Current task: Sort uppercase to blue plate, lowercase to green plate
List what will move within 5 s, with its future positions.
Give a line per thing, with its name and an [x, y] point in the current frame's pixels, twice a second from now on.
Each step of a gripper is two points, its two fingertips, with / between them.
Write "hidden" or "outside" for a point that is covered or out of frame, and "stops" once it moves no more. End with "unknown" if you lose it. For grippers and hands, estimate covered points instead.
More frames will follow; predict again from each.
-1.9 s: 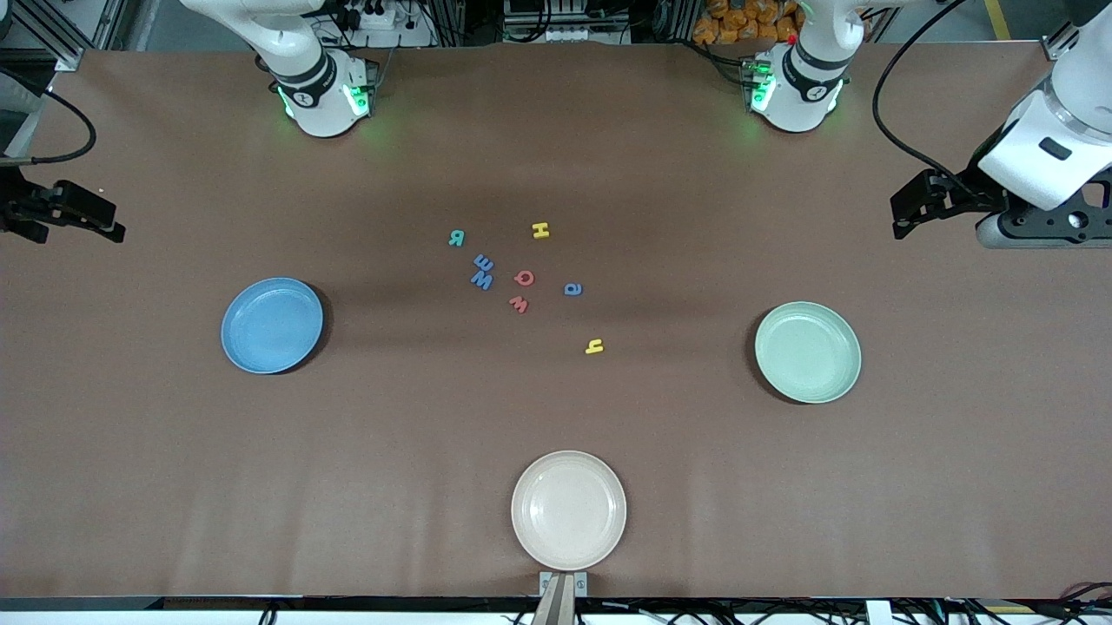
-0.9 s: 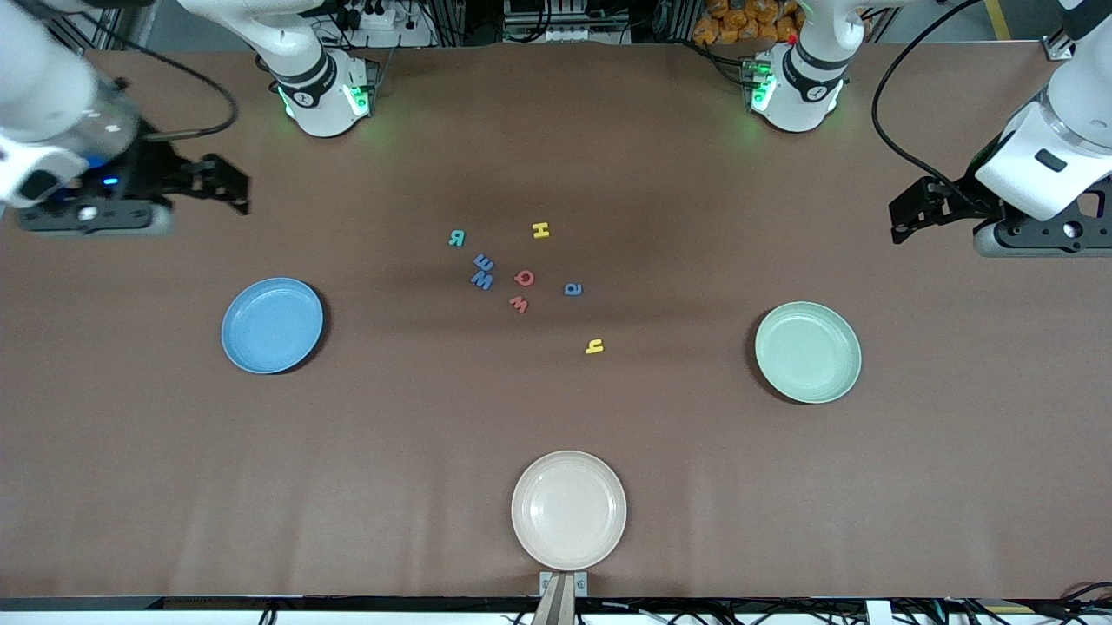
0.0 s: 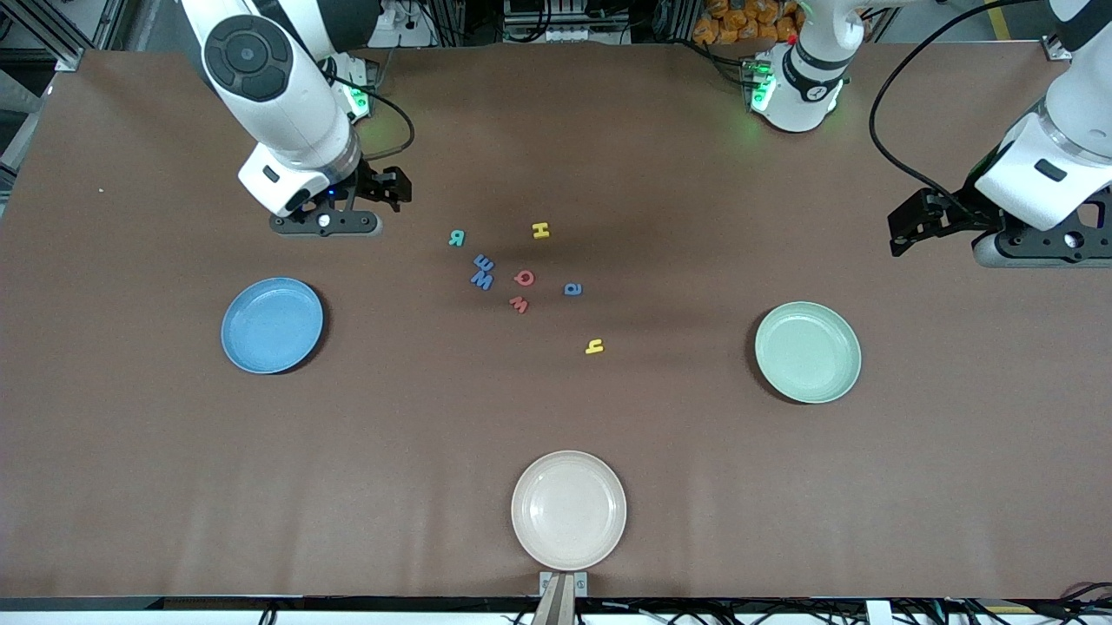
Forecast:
robot's left gripper: [895, 251]/[970, 251] [893, 253]/[967, 253] [888, 253]/[962, 254] [888, 264]/[961, 264] [892, 270]/[966, 270] [893, 271]/[967, 271] [894, 272]/[967, 272] [894, 277]/[967, 277] [887, 315]/[949, 306] [824, 371]/[880, 360] [739, 372]/[790, 354]
robot's right gripper: [334, 206]/[395, 205] [332, 207]/[392, 207] [324, 210]/[384, 211] [285, 234]/[347, 230] [179, 271]/[247, 255] [149, 278]/[220, 262] [147, 279]/[218, 263] [147, 280]/[218, 263] [148, 280]/[219, 263] [204, 270]/[269, 257] [340, 252]/[396, 249]

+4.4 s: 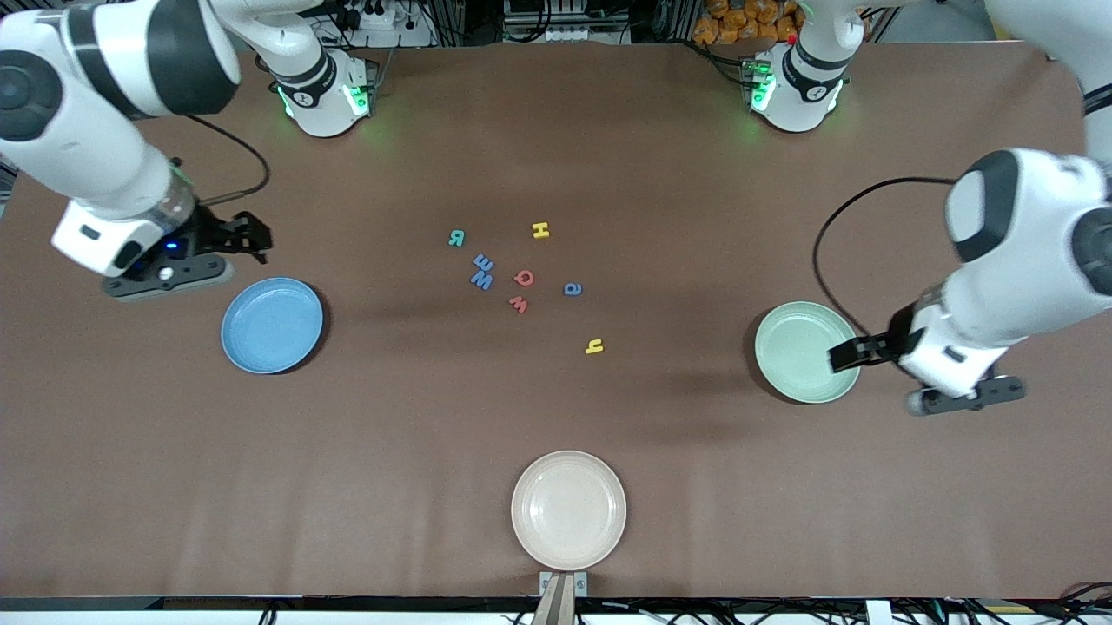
robot's left gripper: [838, 366]/[894, 356] [740, 372]/[792, 355] [724, 387]/[773, 368] [731, 396]/[780, 378] [705, 393]/[754, 379] [687, 395]/[735, 381] [661, 387]/[706, 368] [622, 377]/[666, 361] [575, 352]/[621, 342] [567, 348]/[611, 335] [578, 353]/[621, 340]
robot's right gripper: [191, 273]/[257, 259] [327, 252]/[384, 248] [396, 241]/[443, 243] [416, 235]/[458, 236] [432, 238]/[467, 238] [439, 240]/[467, 240] [443, 241]/[467, 241] [448, 240]/[466, 241] [451, 238]/[463, 239] [443, 231]/[456, 232] [401, 249]/[415, 247]

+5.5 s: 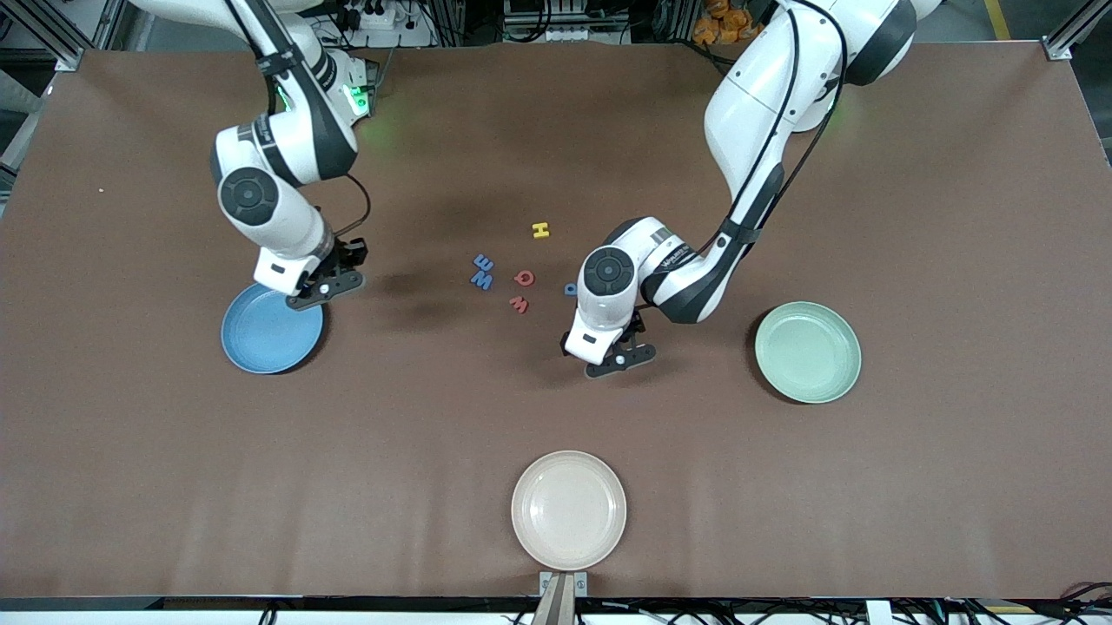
robot's left gripper: [580, 352]/[622, 338] [577, 350]/[618, 337] [573, 349]/[615, 336] [578, 351]/[608, 342] [584, 348]/[595, 345] [592, 353]/[600, 351] [611, 375]/[620, 372] [682, 397]/[690, 392] [799, 406]/[806, 400] [802, 369]/[809, 363] [794, 353]/[803, 345]
robot's right gripper: [339, 275]/[353, 270] [298, 298]/[310, 290] [278, 313]/[289, 303] [276, 319]/[301, 296] [299, 302]/[327, 283] [337, 275]/[369, 265] [378, 253]/[412, 250] [423, 236]/[455, 239] [458, 242]/[486, 249] [472, 262]/[500, 268] [460, 278]/[489, 282]

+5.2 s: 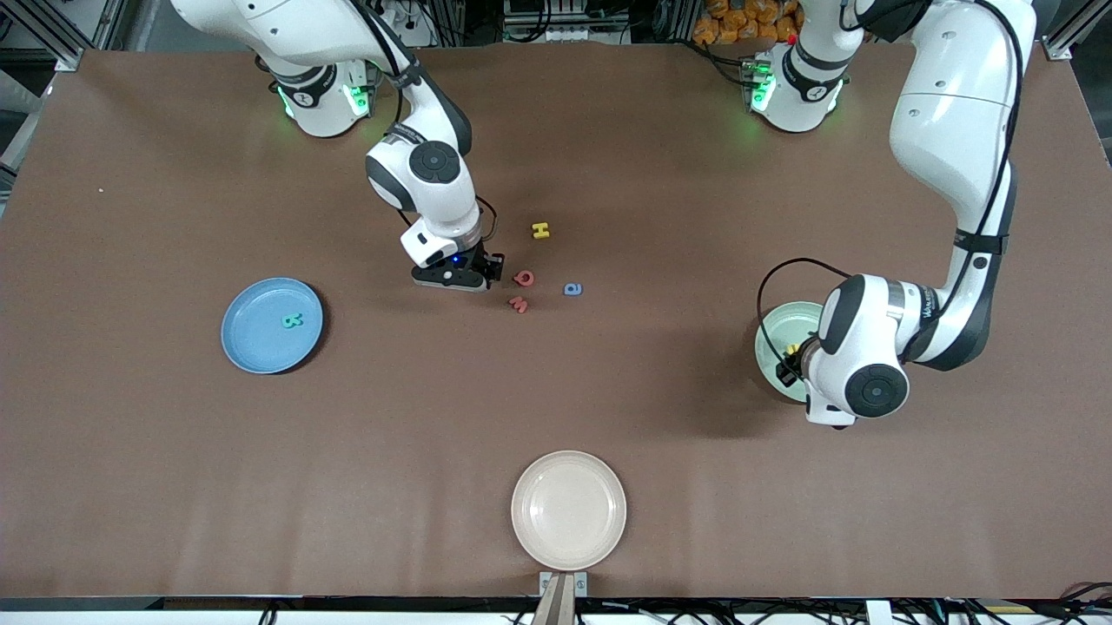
robot's left gripper: [790, 355]/[810, 338] [890, 382]/[927, 345] [942, 377]/[983, 340] [922, 353]/[964, 319] [918, 326]/[970, 305] [927, 299]/[988, 287] [922, 293]/[985, 281] [807, 278]/[869, 278] [742, 292]/[796, 288] [717, 297]/[767, 289] [686, 312]/[733, 296]

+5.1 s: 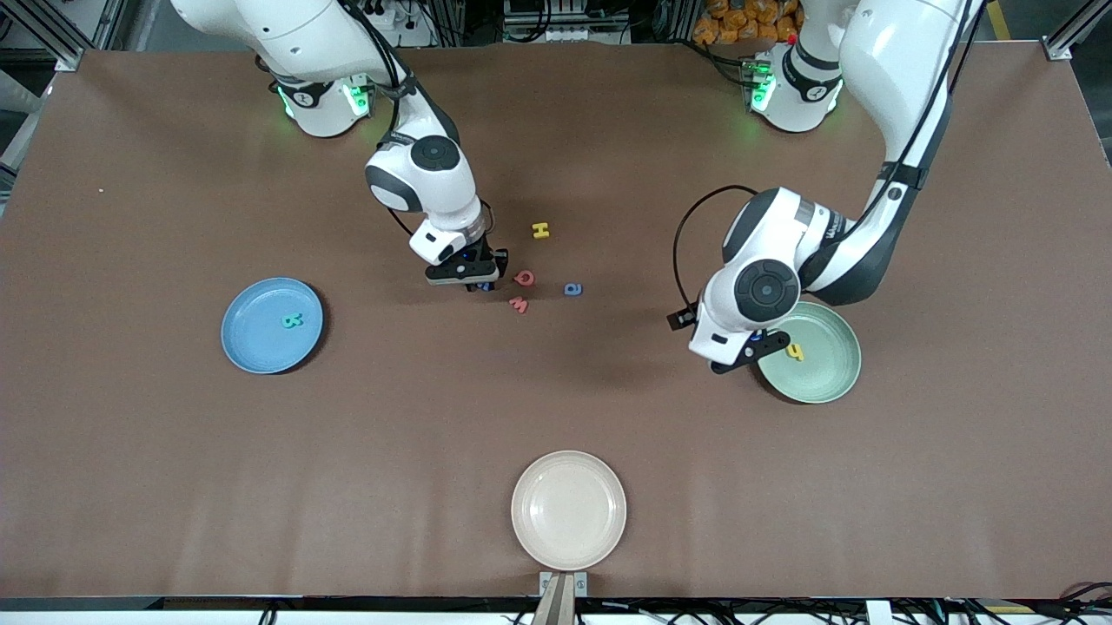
blue letter M: [481, 283] [477, 289] [456, 303] [424, 316] hidden hidden hidden hidden [255, 318] stops
robot's left gripper: [683, 318]/[728, 298] [689, 352]/[717, 313] [697, 383]/[706, 335] [694, 400]/[685, 352] [641, 373]/[631, 327] [591, 339]/[592, 296] [574, 330]/[577, 288] [566, 330]/[570, 288] [569, 338]/[570, 296] [560, 315]/[563, 275] [565, 317]/[568, 277]
robot's right gripper: [470, 289]/[491, 288] [467, 295]/[487, 293] [444, 312]/[464, 309] [413, 326]/[434, 321] [375, 326]/[396, 318] [324, 330]/[345, 318] [274, 320]/[291, 305] [237, 316]/[256, 298] [236, 315]/[270, 287] [287, 302]/[326, 282] [331, 289]/[371, 276]

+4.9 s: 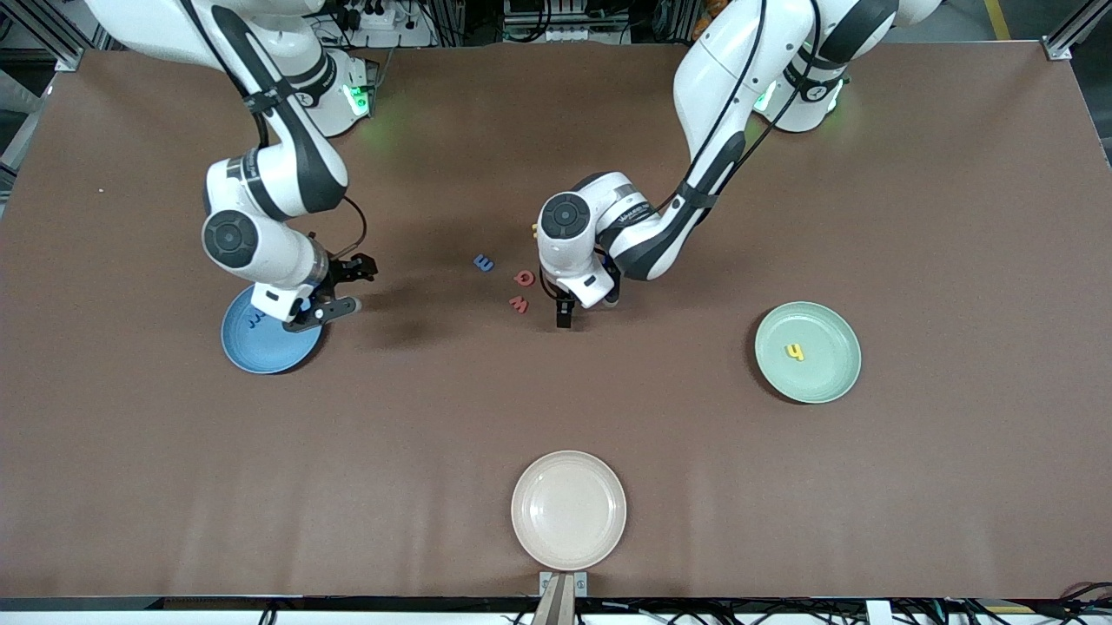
robot's left gripper: [564, 317]/[567, 277] [571, 316]/[572, 276] [573, 315]/[574, 275] [573, 307]/[572, 285] [574, 303]/[574, 292] [624, 338]/[622, 326] [691, 364]/[688, 350] [759, 375]/[757, 361] [807, 371]/[807, 357] [815, 351]/[816, 338] [829, 355]/[831, 334]
robot's right gripper: [326, 291]/[366, 277] [375, 281]/[416, 273] [417, 268]/[458, 264] [442, 257]/[483, 256] [465, 239]/[505, 241] [494, 219]/[532, 224] [523, 209]/[561, 215] [526, 219]/[562, 223] [524, 226]/[558, 229] [524, 234]/[553, 237] [527, 235]/[555, 237]

